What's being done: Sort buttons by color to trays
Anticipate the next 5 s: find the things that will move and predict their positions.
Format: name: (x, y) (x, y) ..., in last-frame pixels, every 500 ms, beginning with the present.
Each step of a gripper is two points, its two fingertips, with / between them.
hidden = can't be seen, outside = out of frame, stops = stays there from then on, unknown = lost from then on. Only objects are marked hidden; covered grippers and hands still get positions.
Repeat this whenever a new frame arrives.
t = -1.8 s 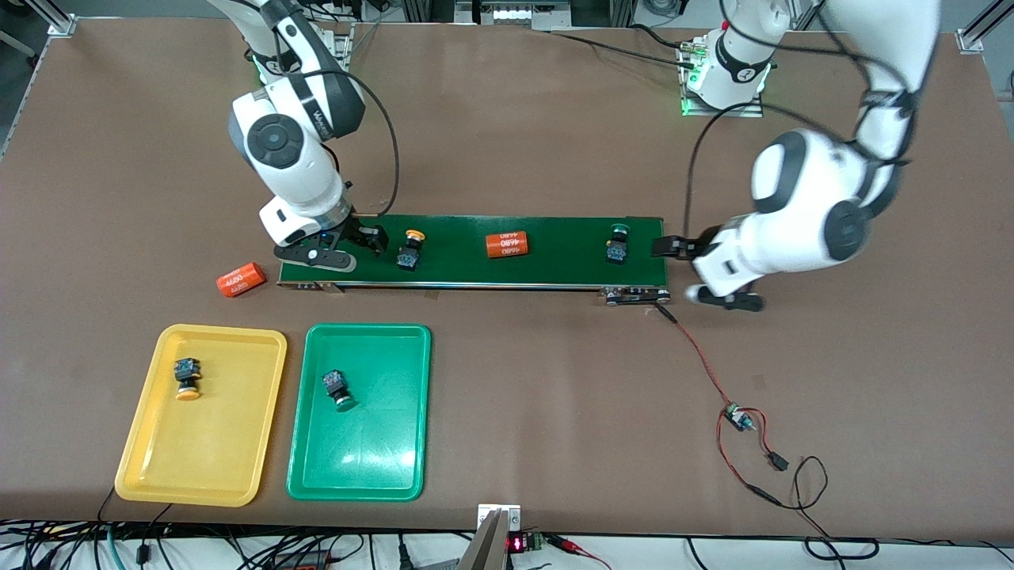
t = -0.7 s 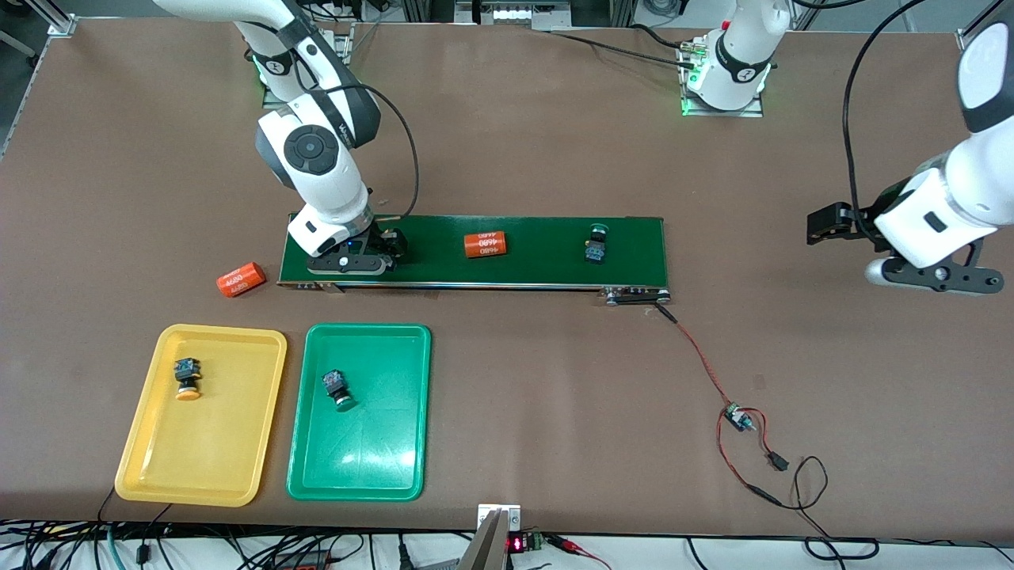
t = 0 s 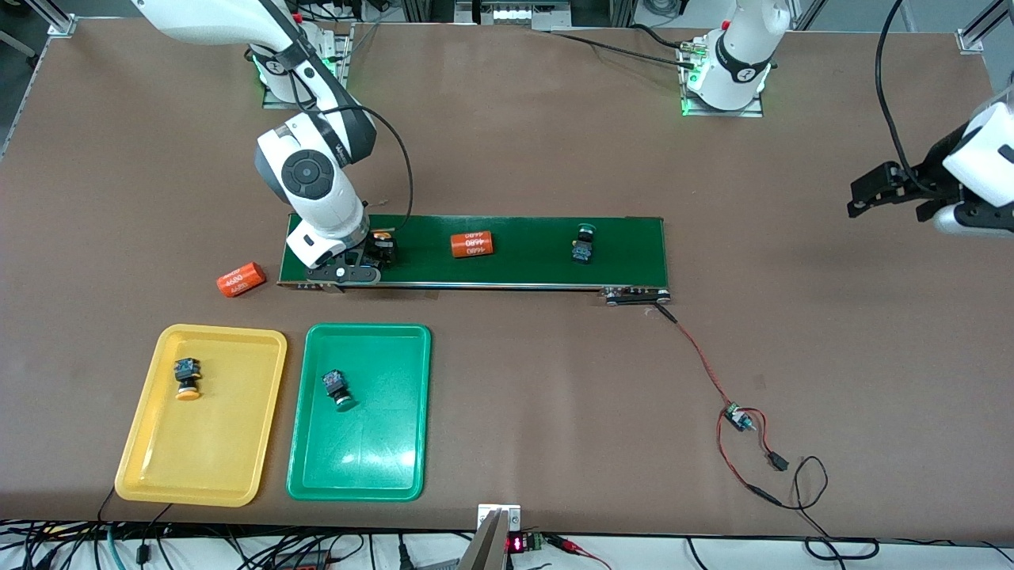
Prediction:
yellow-capped push button: (380, 245) (376, 247) (324, 272) (271, 297) (222, 324) (215, 357) (219, 376) (231, 380) stops
green-capped push button: (583, 242) (572, 242) (562, 242) (552, 242) (542, 242) (533, 242) (523, 242) (511, 242) (500, 242) (491, 242) (480, 242)
orange cylinder: (472, 244) (462, 244) (451, 244) (440, 244) (430, 244) (420, 244) (410, 244) (399, 244) (389, 243) (378, 242) (368, 242)
robot's right gripper: (350, 263)/(385, 264) (355, 263)/(374, 264) (322, 278)/(343, 279) (256, 314)/(279, 310) (206, 348)/(229, 344) (187, 386)/(209, 382) (208, 395)/(228, 391) (212, 395)/(244, 389) (219, 382)/(258, 378) (236, 333)/(285, 332) (273, 277)/(322, 277)

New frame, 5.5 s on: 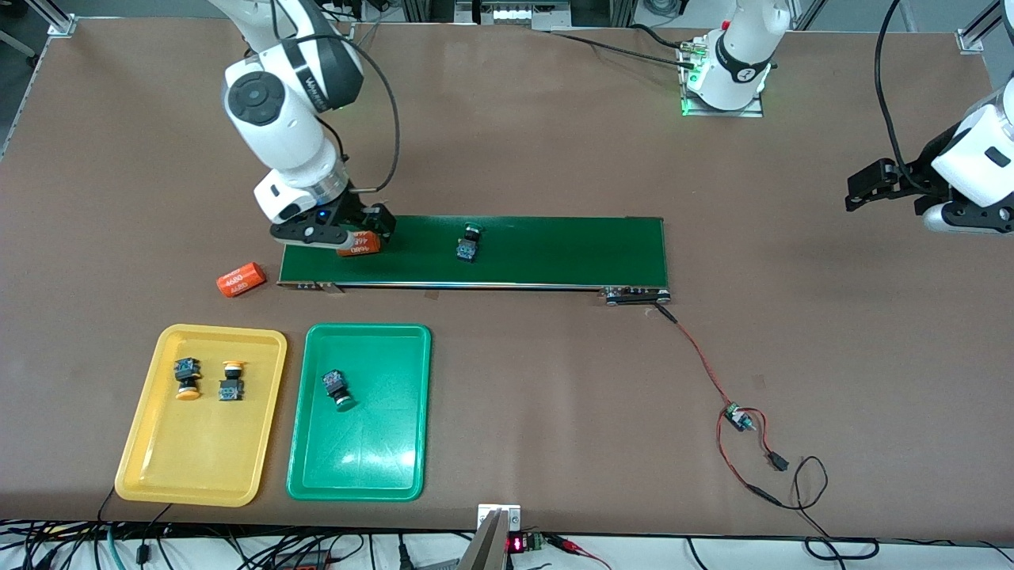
green-capped push button: (469, 242) (458, 242) (448, 242) (438, 242) (428, 242) (418, 242) (408, 242) (400, 242) (395, 241) (386, 245) (370, 281)
orange cylinder: (358, 242) (347, 242) (337, 242) (326, 242) (316, 242) (305, 242) (295, 241) (285, 243) (273, 248) (271, 280) (271, 280)
robot's right gripper: (337, 238)/(382, 242) (357, 223)/(401, 228) (365, 224)/(407, 228) (374, 230)/(416, 233) (365, 234)/(409, 234) (370, 237)/(413, 238) (372, 242)/(415, 244) (367, 247)/(409, 250) (374, 252)/(400, 254) (375, 257)/(392, 259) (343, 295)/(364, 296)

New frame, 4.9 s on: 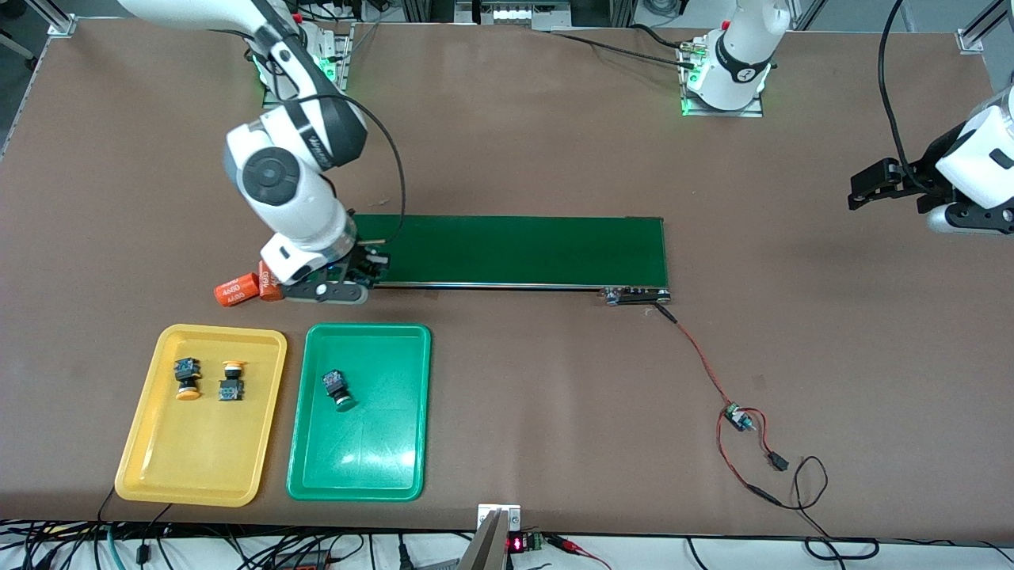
green-capped push button: (372, 261) (363, 328) (388, 365) (385, 377) stops
robot's right gripper: (356, 278)/(376, 279) (345, 347)/(366, 345) (376, 388)/(395, 384) (369, 396)/(389, 392) (353, 399)/(398, 390) (303, 363)/(354, 356) (198, 294)/(258, 294) (111, 216)/(176, 223) (106, 185)/(167, 193) (80, 183)/(141, 192) (86, 194)/(148, 202)

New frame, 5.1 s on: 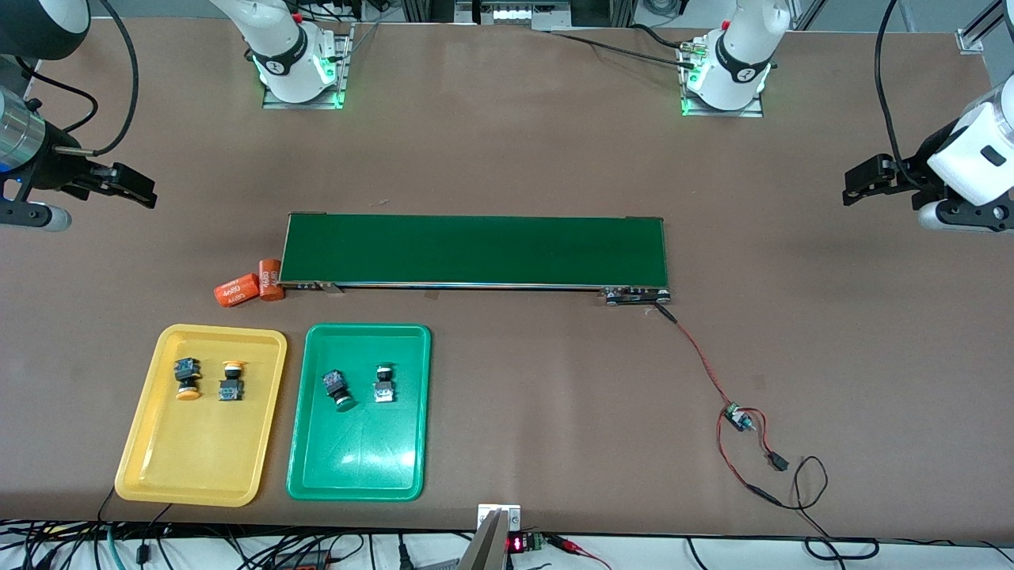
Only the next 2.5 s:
robot's right gripper: (89, 195)/(150, 203) (90, 196)/(152, 203) (104, 203)/(162, 209) (112, 208)/(169, 213) (118, 210)/(175, 214) unknown

